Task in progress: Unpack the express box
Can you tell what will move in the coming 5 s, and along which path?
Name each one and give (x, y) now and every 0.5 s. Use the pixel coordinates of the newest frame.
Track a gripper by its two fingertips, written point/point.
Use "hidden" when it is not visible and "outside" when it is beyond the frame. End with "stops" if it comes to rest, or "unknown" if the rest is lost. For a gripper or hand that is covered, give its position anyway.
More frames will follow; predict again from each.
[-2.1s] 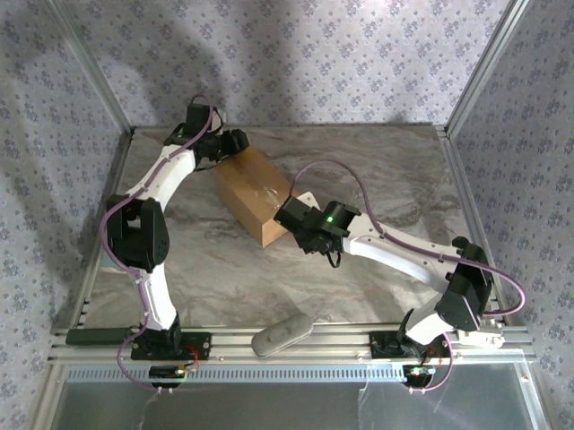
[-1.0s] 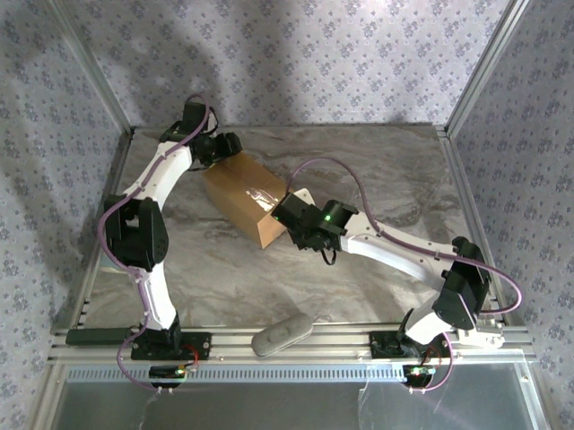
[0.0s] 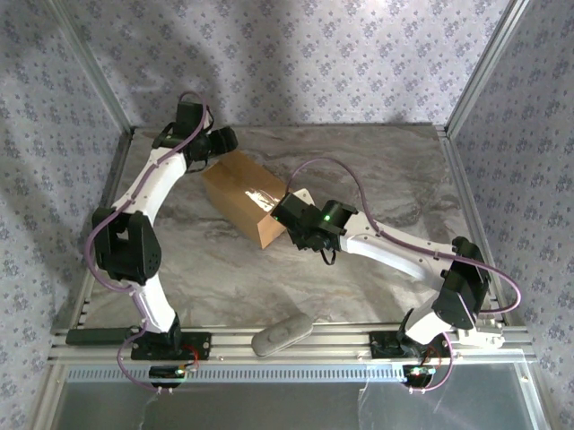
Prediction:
robot's left gripper: (209, 149)/(231, 141) (192, 154)/(210, 147) (209, 220)/(225, 214) (236, 227)/(250, 223) (238, 225)/(252, 221) (244, 225)/(258, 221) stops

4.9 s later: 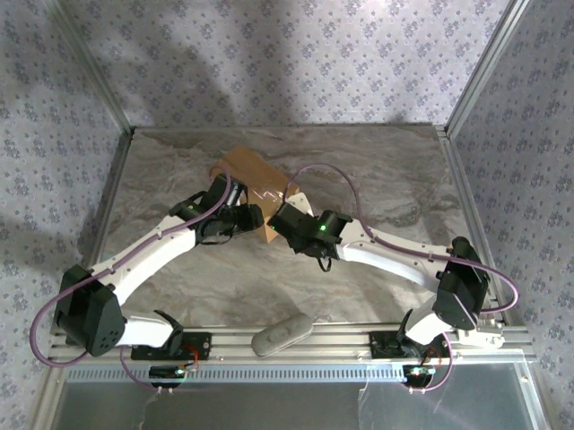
brown cardboard box: (255, 193) (256, 192) (256, 191) (257, 190) (257, 190) (257, 189) (258, 188) (260, 188) (262, 188) stops

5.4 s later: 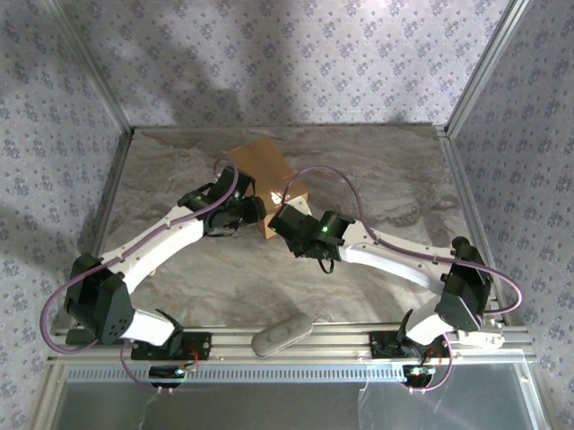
brown cardboard box: (266, 186) (266, 186) (266, 186) (266, 186) (266, 186) (265, 186) (265, 186) (264, 187) (262, 192) (251, 200) (244, 204)
robot's left gripper: (247, 216)/(262, 211) (247, 216)/(262, 211) (247, 216)/(261, 211) (246, 216)/(261, 212) (246, 216)/(260, 212) (245, 217)/(260, 212) (244, 217)/(259, 213) (244, 217)/(259, 213) (245, 217)/(260, 213) (248, 212)/(263, 209) (248, 204)/(263, 201)
robot's right gripper: (296, 240)/(307, 234) (295, 240)/(306, 235) (294, 241)/(305, 236) (293, 242)/(304, 236) (293, 242)/(303, 236) (291, 242)/(301, 236) (289, 243)/(299, 237) (291, 243)/(301, 237) (298, 243)/(309, 237) (295, 249)/(304, 242) (291, 252)/(299, 244)

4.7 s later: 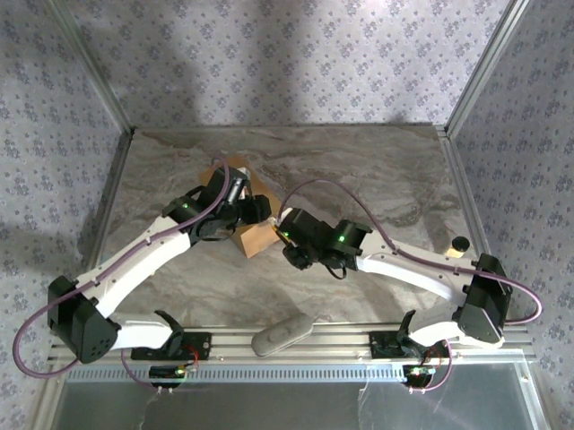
yellow utility knife: (283, 236) (283, 236) (288, 231) (292, 227) (295, 226) (293, 227) (292, 228) (294, 226) hidden hidden hidden
robot's left gripper: (251, 211)/(266, 208) (239, 191)/(254, 187) (225, 182)/(238, 176) (223, 183)/(235, 175) (212, 189)/(225, 181) (225, 227)/(237, 222) (240, 229)/(253, 224) (239, 210)/(252, 205) (238, 183)/(252, 178) (242, 176)/(256, 172) (245, 174)/(257, 170)
robot's right gripper: (291, 252)/(300, 244) (292, 251)/(300, 244) (298, 250)/(307, 242) (301, 248)/(310, 241) (306, 248)/(315, 242) (303, 251)/(313, 244) (301, 251)/(311, 245) (304, 246)/(314, 240) (301, 239)/(312, 234) stops

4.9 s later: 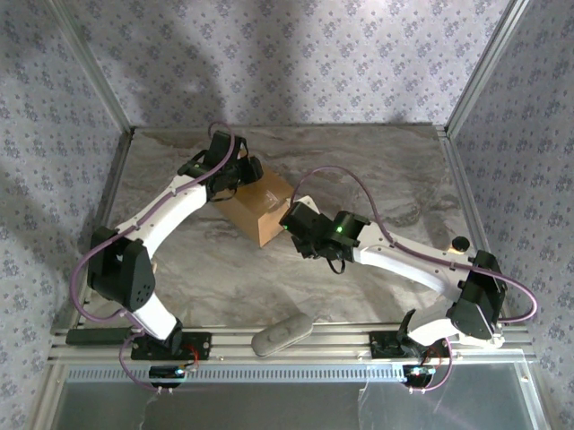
brown cardboard box: (250, 196) (251, 196) (251, 195) (252, 194) (252, 193) (253, 192) (253, 191) (252, 191) (252, 190) (253, 186) (256, 183)
robot's left gripper: (244, 175)/(257, 170) (245, 174)/(258, 169) (245, 174)/(258, 169) (246, 173)/(259, 168) (246, 173)/(259, 168) (247, 172)/(260, 167) (249, 171)/(261, 166) (245, 167)/(260, 160) (227, 214)/(238, 208) (242, 214)/(253, 209) (243, 213)/(254, 208)
robot's right gripper: (304, 239)/(315, 234) (301, 242)/(312, 237) (299, 242)/(310, 237) (301, 240)/(311, 235) (300, 240)/(311, 235) (298, 240)/(308, 234) (298, 240)/(309, 234) (298, 239)/(309, 233) (297, 239)/(307, 233) stops

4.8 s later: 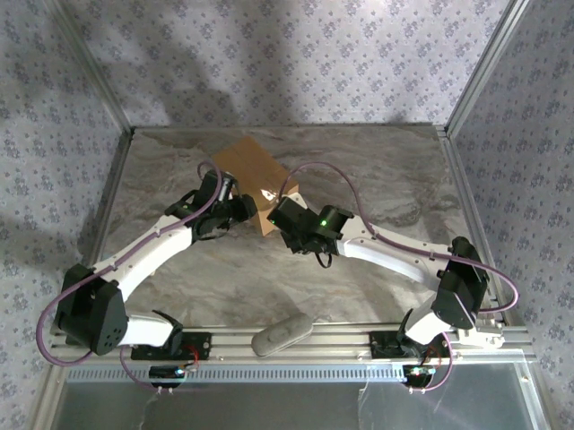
brown cardboard box: (256, 184) (257, 183) (262, 182) (263, 182) (264, 182) (266, 183) (269, 184) (271, 184) stops
robot's left gripper: (242, 213)/(253, 208) (244, 212)/(255, 206) (247, 209)/(258, 204) (248, 209)/(259, 204) (248, 210)/(259, 205) (251, 212)/(262, 207) (252, 212)/(264, 207) stops

